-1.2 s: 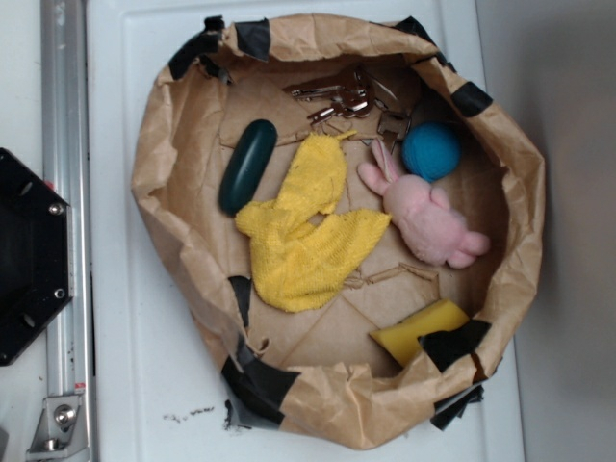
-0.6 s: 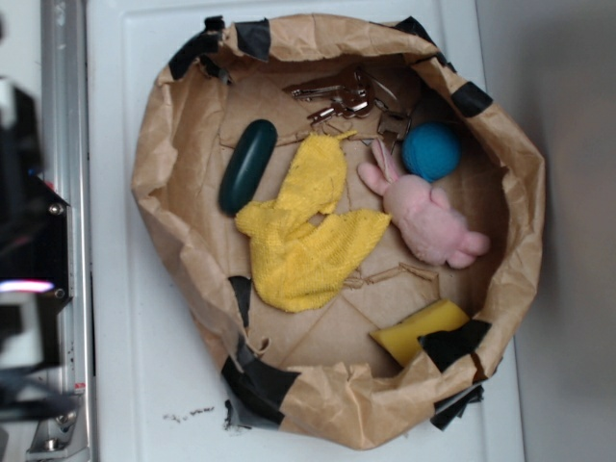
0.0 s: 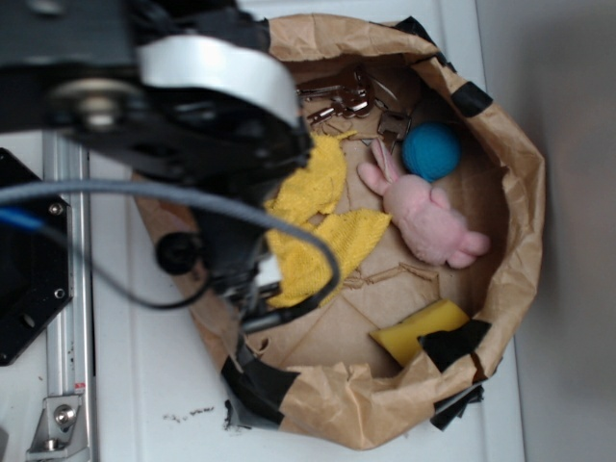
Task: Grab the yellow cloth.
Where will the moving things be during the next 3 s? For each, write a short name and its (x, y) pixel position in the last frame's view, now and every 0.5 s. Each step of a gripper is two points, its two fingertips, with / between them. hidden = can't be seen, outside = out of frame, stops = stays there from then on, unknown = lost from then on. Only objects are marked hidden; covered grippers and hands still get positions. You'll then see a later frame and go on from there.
yellow cloth: (306, 231) (305, 231) (303, 230) (301, 230) (303, 225) (306, 203) (294, 171)
robot's right gripper: (230, 146)/(262, 255) (310, 187)/(331, 277) (320, 227)/(323, 299) (311, 241)/(310, 282) (308, 244)/(306, 269) (326, 219)/(324, 248) (308, 168)/(308, 201)

